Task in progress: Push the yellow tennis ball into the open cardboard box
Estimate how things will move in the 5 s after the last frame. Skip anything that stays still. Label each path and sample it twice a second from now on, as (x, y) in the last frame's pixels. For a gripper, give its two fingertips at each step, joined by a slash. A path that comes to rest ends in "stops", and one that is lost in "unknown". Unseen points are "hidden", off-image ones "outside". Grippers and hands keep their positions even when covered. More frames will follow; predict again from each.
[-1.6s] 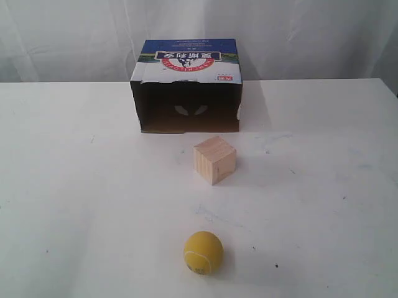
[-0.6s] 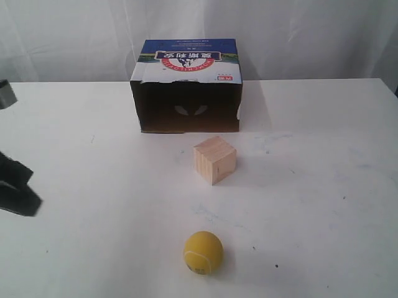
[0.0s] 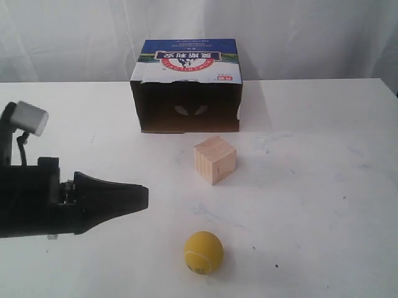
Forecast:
yellow tennis ball: (203, 253) (203, 253) (203, 253) (203, 253) (203, 253) (203, 253) (205, 253) (205, 251) (198, 242) (192, 235) (187, 231)
robot's left gripper: (145, 194)/(146, 194) (120, 216)/(122, 218) (231, 212)/(233, 214) (245, 230)/(246, 233) (197, 201)/(199, 203) (211, 239)/(212, 241) (214, 262)/(216, 264) (208, 254)/(210, 256) (194, 236)/(196, 238) (179, 224)/(182, 225) (179, 214)/(181, 215)

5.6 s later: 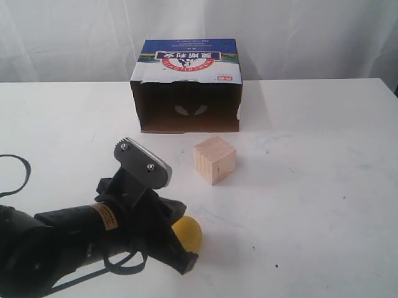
yellow tennis ball: (184, 236) (178, 229) (173, 222) (157, 208) (127, 184) (123, 179) (120, 180) (115, 182) (116, 182) (124, 179) (122, 179)
robot's left gripper: (182, 208)/(184, 210) (196, 233)/(198, 235) (184, 214)/(186, 216) (173, 184)/(176, 186) (124, 148)/(126, 148) (129, 156)/(131, 157) (129, 128)/(131, 128) (100, 172)/(102, 172) (99, 173)/(101, 174) (115, 146)/(117, 146) (106, 157)/(108, 158)

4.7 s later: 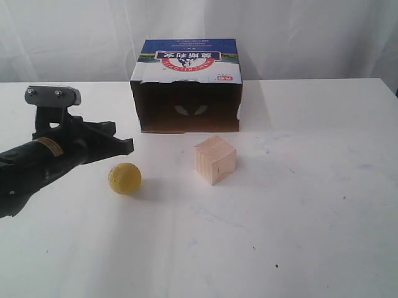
yellow tennis ball: (125, 178) (120, 179) (114, 181) (123, 172) (130, 164) (129, 157) (131, 149) (141, 141) (150, 129) stops
robot's left gripper: (113, 127)/(115, 126) (112, 181)/(114, 182) (100, 176)/(102, 176) (121, 157)/(123, 157) (133, 135)/(135, 136) (111, 117)/(113, 117) (116, 136)/(118, 135) (123, 137)/(124, 137) (133, 140)/(135, 140) (140, 148)/(142, 149) (145, 154)/(147, 154)

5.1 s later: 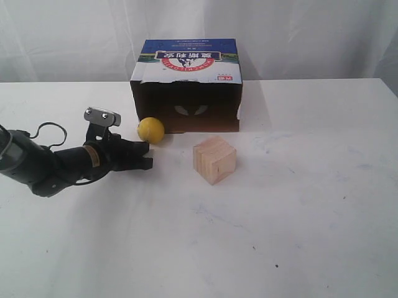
yellow tennis ball: (151, 130) (179, 106) hidden (216, 81) stops
robot's left gripper: (147, 147)/(149, 148) (163, 123)/(164, 123) (126, 150)/(128, 151) outside outside outside outside outside outside outside outside

